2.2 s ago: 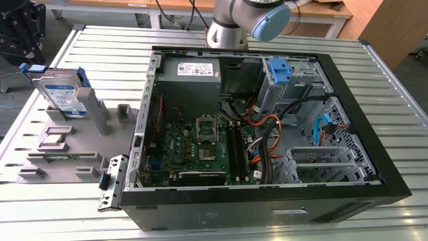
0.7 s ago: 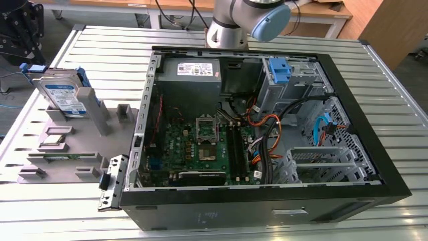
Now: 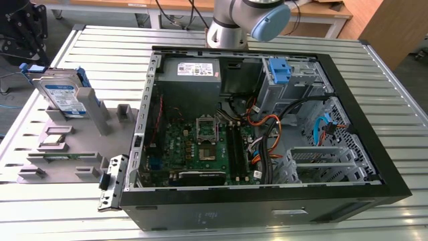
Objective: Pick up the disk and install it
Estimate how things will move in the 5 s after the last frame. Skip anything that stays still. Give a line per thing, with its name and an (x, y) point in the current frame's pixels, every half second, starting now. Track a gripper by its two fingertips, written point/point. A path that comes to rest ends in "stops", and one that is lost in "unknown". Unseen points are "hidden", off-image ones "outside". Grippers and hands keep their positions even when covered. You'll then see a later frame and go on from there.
gripper: (46, 71)/(46, 71) (48, 72)/(48, 72) (48, 73)/(48, 73) (49, 73)/(49, 73) (50, 74)/(50, 74) (51, 75)/(51, 75) (52, 74)/(52, 75) (52, 74)/(52, 74) (54, 72)/(51, 77) (56, 68)/(48, 80) (57, 69)/(48, 82)

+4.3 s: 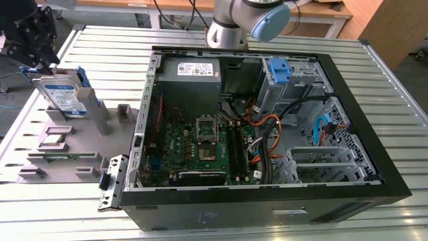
gripper: (55, 69)/(49, 80) (56, 68)/(48, 81) (57, 70)/(49, 83) (58, 71)/(50, 84) (59, 72)/(50, 85) (60, 73)/(51, 86) (60, 74)/(52, 87) (61, 76)/(53, 89) stops

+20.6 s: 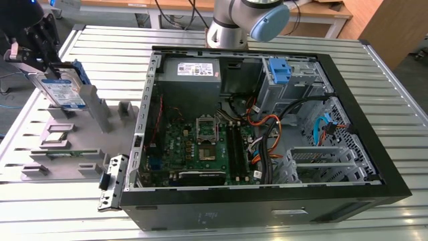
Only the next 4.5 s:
gripper: (59, 74)/(55, 83) (59, 74)/(55, 83) (59, 74)/(55, 83) (59, 74)/(55, 82) (58, 72)/(54, 81) (57, 70)/(53, 79) (55, 68)/(51, 77) stops

